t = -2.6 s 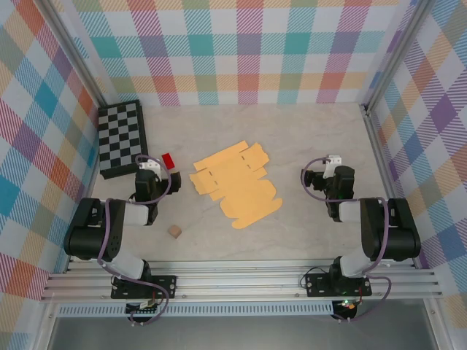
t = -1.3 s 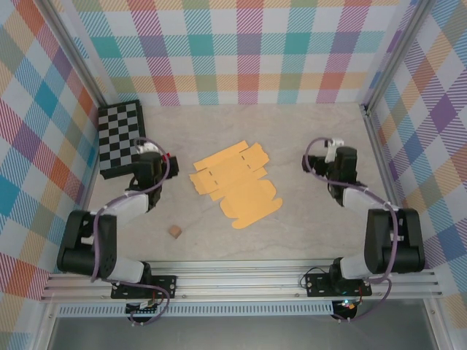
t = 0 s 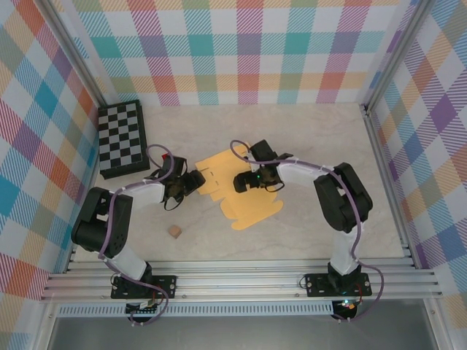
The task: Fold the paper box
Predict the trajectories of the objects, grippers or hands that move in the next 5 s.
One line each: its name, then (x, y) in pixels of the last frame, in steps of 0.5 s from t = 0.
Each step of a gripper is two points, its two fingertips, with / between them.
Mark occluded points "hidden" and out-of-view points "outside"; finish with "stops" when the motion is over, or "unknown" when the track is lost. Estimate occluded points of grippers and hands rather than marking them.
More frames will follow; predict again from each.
orange paper box: (239, 184) (263, 194) (268, 195) (269, 194) (269, 193) (266, 183) (262, 177) (257, 177) (252, 177) (254, 182) (257, 189)
robot's left gripper: (188, 191)/(202, 181) (210, 179)/(219, 175) (230, 146)/(243, 147) (238, 162)/(249, 163) (249, 159)/(249, 159) (249, 139)/(249, 139) (240, 142)/(240, 142) (240, 138)/(240, 138) (236, 137)/(236, 137) (230, 140)/(236, 146) (221, 150)/(230, 158)
robot's right gripper: (239, 186)/(260, 181) (252, 196)/(275, 193) (260, 163)/(281, 155) (262, 163)/(282, 155) (262, 166)/(277, 153) (269, 150)/(275, 136) (270, 156)/(272, 146) (270, 155)/(271, 149) (270, 155)/(272, 150) (270, 153)/(270, 152) (272, 160)/(272, 160)

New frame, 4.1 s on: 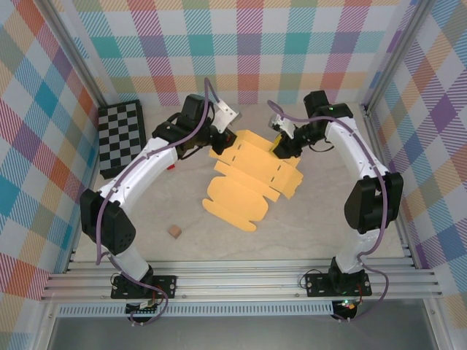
orange paper box: (251, 176) (254, 183) (258, 190) (256, 190) (255, 191) (255, 191) (256, 190) (257, 191) (257, 193) (258, 191) (256, 198)
robot's left gripper: (236, 137)/(236, 137) (227, 142)/(235, 149) (222, 150)/(231, 158) (235, 157)/(240, 161) (238, 158)/(238, 158) (233, 163)/(240, 162) (205, 169)/(217, 172) (224, 186)/(235, 188) (225, 185)/(235, 187) (238, 182)/(242, 182) (240, 186)/(249, 184)
robot's right gripper: (271, 154)/(271, 150) (270, 155)/(270, 155) (272, 161)/(272, 160) (270, 162)/(270, 162) (266, 164)/(267, 164) (267, 161)/(268, 161) (273, 162)/(273, 161) (271, 163)/(271, 163) (270, 167)/(270, 167) (271, 166)/(271, 165) (272, 174)/(272, 174)

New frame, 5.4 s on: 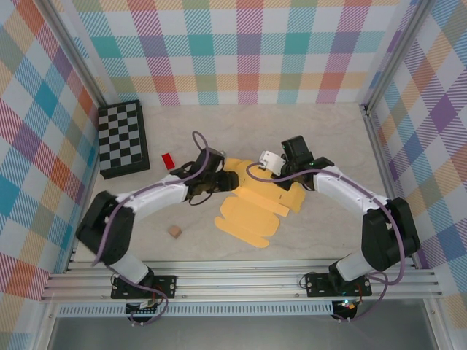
orange paper box: (257, 198) (264, 201) (272, 212) (271, 203) (260, 182) (259, 181) (260, 191) (260, 196) stops
robot's left gripper: (224, 182)/(235, 181) (198, 175)/(211, 177) (205, 174)/(216, 179) (221, 185)/(229, 191) (190, 136)/(200, 143) (211, 162)/(217, 170) (215, 167)/(219, 176) (224, 172)/(228, 182) (237, 178)/(241, 184) (238, 183)/(245, 189) (237, 186)/(246, 192)
robot's right gripper: (274, 173)/(274, 173) (274, 172)/(274, 172) (276, 180)/(276, 179) (277, 174)/(277, 174) (268, 157)/(268, 156) (267, 156)/(267, 156) (266, 167)/(266, 166) (265, 168)/(265, 168) (266, 169)/(266, 169) stops

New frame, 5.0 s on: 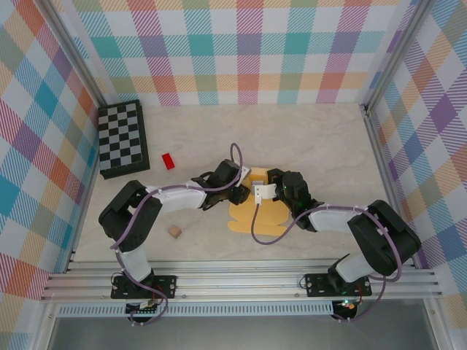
orange paper box: (260, 198) (259, 198) (257, 202) (255, 202) (253, 200) (253, 200) (253, 200) (253, 199) (252, 199) (250, 195) (248, 191)
robot's left gripper: (237, 186)/(246, 192) (235, 182)/(240, 185) (238, 179)/(242, 181) (240, 176)/(241, 177) (235, 176)/(236, 177) (236, 177)/(237, 178) (232, 187)/(239, 191) (220, 194)/(228, 199) (227, 182)/(234, 186) (235, 177)/(236, 178) (237, 168)/(238, 168)
robot's right gripper: (268, 172)/(268, 172) (267, 175)/(267, 175) (267, 178)/(267, 178) (270, 183)/(270, 179) (267, 167)/(272, 161) (260, 177)/(265, 173) (260, 176)/(264, 173) (259, 175)/(263, 171) (258, 176)/(263, 172) (257, 177)/(261, 174) (257, 168)/(261, 167)

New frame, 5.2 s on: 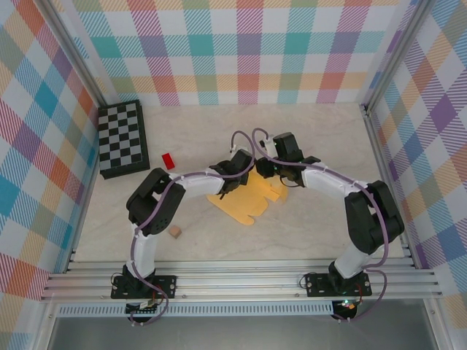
orange paper box: (247, 190) (243, 190) (242, 190) (240, 190) (241, 188) (243, 186) (243, 184) (238, 184) stops
robot's left gripper: (234, 168)/(235, 168) (222, 176)/(232, 179) (218, 175)/(228, 180) (226, 164)/(234, 169) (228, 166)/(235, 171) (235, 166)/(236, 166) (227, 166)/(227, 167) (216, 172)/(216, 172) stops
robot's right gripper: (257, 166)/(261, 165) (252, 170)/(256, 168) (251, 171)/(255, 169) (250, 171)/(254, 169) (252, 169)/(255, 168) (253, 168)/(258, 167) (267, 142)/(277, 140) (263, 158)/(272, 160) (253, 164)/(261, 166) (249, 163)/(253, 164) (251, 163)/(259, 166)

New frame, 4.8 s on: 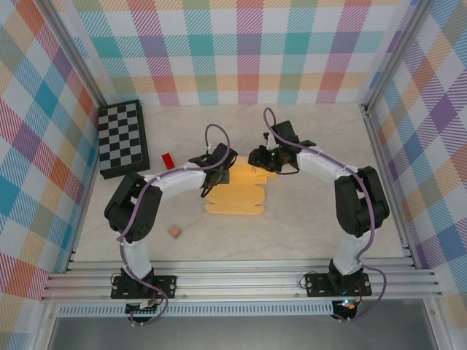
robot's right gripper: (249, 162)/(255, 165) (259, 167)/(267, 170) (263, 175)/(271, 178) (260, 177)/(266, 180) (244, 172)/(249, 174) (247, 175)/(252, 176) (290, 152)/(298, 146) (278, 165)/(283, 156) (264, 177)/(266, 168) (256, 179)/(258, 171) (253, 170)/(259, 164)

